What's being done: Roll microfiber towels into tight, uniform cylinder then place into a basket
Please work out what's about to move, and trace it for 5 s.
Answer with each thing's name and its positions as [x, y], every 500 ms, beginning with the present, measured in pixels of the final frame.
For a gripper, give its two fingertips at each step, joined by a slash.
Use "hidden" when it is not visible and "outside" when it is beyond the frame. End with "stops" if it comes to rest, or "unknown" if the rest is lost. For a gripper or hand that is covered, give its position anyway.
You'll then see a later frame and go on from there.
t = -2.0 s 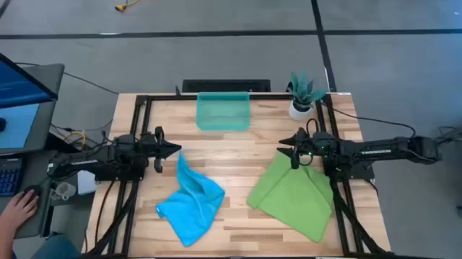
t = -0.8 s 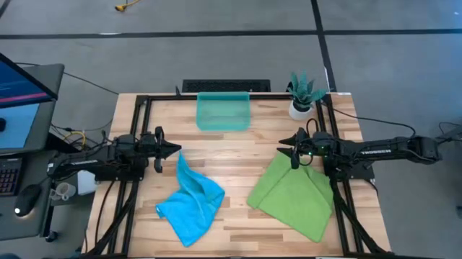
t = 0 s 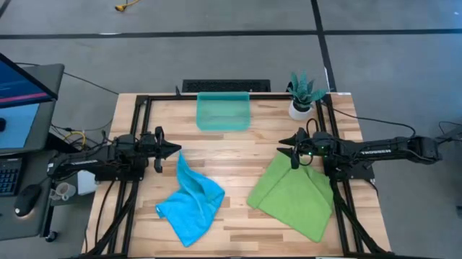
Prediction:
robot's left gripper: [182, 147]/[182, 147] [182, 147]/[182, 147] [182, 147]/[182, 147] [182, 146]/[182, 147] [182, 146]/[182, 147] [182, 146]/[182, 147] [182, 147]/[182, 147] [183, 143]/[184, 150] [184, 144]/[184, 152] [184, 148]/[184, 156] [183, 148]/[183, 157]

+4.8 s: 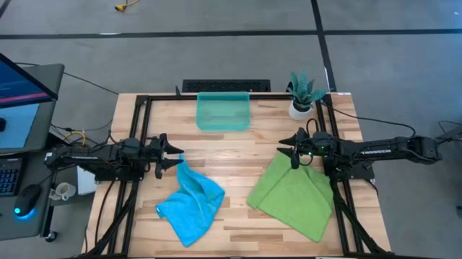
robot's left gripper: [184, 152]/[184, 160] [178, 137]/[180, 146] [184, 148]/[184, 158] [185, 158]/[184, 167] [183, 150]/[183, 160] [185, 155]/[184, 164] [180, 157]/[178, 165] [180, 155]/[178, 163] [182, 151]/[181, 160] [184, 159]/[183, 160] [187, 167]/[187, 167]

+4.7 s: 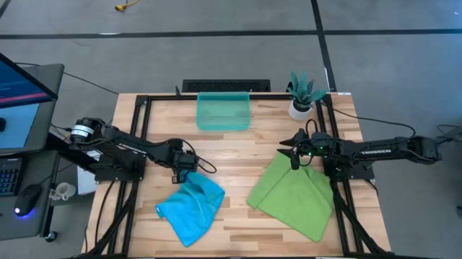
robot's left gripper: [183, 162]/[183, 163] [191, 169]/[191, 169] [188, 177]/[188, 177] [184, 177]/[184, 177] [184, 177]/[184, 177] [182, 176]/[182, 176] [182, 176]/[182, 176] [181, 176]/[181, 176] [181, 177]/[181, 177] [186, 179]/[186, 179] [186, 179]/[186, 179]
robot's right gripper: [277, 150]/[280, 143] [277, 150]/[280, 143] [277, 147]/[280, 140] [276, 134]/[278, 130] [269, 152]/[267, 143] [246, 177]/[246, 167] [226, 194]/[226, 183] [214, 200]/[216, 190] [208, 197]/[211, 188] [206, 196]/[210, 187] [208, 193]/[212, 186]

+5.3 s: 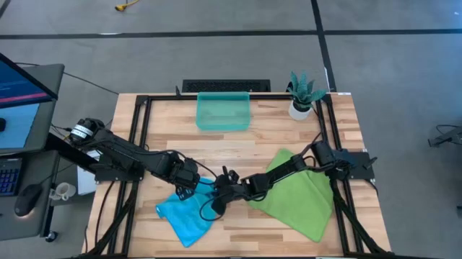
blue microfiber towel: [192, 208] [193, 209] [199, 208] [212, 197] [225, 177] [230, 163] [230, 161] [229, 159] [235, 160] [246, 163] [257, 165]
robot's left gripper: [186, 179]/[186, 179] [186, 179]/[186, 179] [187, 177]/[187, 177] [187, 168]/[187, 168] [186, 159]/[186, 159] [195, 126]/[195, 126] [195, 164]/[195, 164] [194, 150]/[194, 150] [194, 142]/[195, 146] [209, 150]/[209, 155] [214, 162]/[214, 167]
robot's right gripper: [212, 192]/[214, 188] [220, 194]/[221, 193] [232, 190]/[233, 190] [244, 174]/[244, 174] [249, 162]/[249, 161] [259, 142]/[259, 142] [258, 143]/[258, 143] [255, 143]/[255, 143] [255, 142]/[255, 142] [258, 143]/[258, 142] [264, 148]/[264, 148]

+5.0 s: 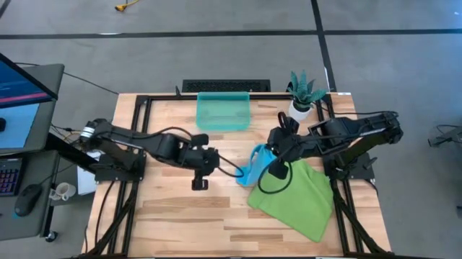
blue microfiber towel: [257, 165] [256, 165] [255, 164] [254, 164] [253, 163] [253, 163] [253, 163] [253, 163] [250, 161] [241, 156] [233, 150]
robot's left gripper: [214, 162]/[214, 167] [234, 161]/[234, 166] [244, 153]/[245, 157] [245, 145]/[246, 149] [241, 141]/[242, 145] [234, 146]/[235, 150] [232, 148]/[233, 151] [232, 147]/[233, 148] [223, 145]/[223, 145] [205, 139]/[205, 139] [196, 120]/[196, 120]
robot's right gripper: [264, 148]/[264, 148] [260, 143]/[261, 142] [255, 142]/[255, 142] [254, 143]/[254, 143] [252, 144]/[252, 144] [252, 144]/[252, 144] [252, 144]/[252, 144] [252, 144]/[252, 144] [253, 153]/[253, 153] [261, 163]/[261, 163] [261, 147]/[261, 147]

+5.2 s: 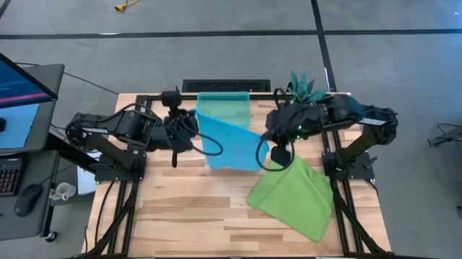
blue microfiber towel: [231, 144] [239, 134] [232, 138] [224, 122] [222, 139] [222, 168] [224, 170] [225, 173] [224, 174] [225, 178] [226, 182]
robot's left gripper: [195, 108]/[195, 108] [194, 125]/[194, 125] [191, 105]/[191, 105] [187, 95]/[187, 95] [187, 142]/[187, 142] [180, 171]/[180, 171] [186, 166]/[186, 166] [188, 167]/[188, 167] [183, 180]/[183, 180] [178, 196]/[178, 196] [182, 198]/[182, 198]
robot's right gripper: [261, 138]/[261, 137] [262, 122]/[262, 122] [260, 119]/[260, 118] [255, 109]/[256, 109] [252, 149]/[252, 148] [250, 191]/[250, 191] [252, 189]/[252, 188] [253, 180]/[253, 180] [252, 202]/[252, 202] [251, 212]/[251, 212] [255, 227]/[256, 227]

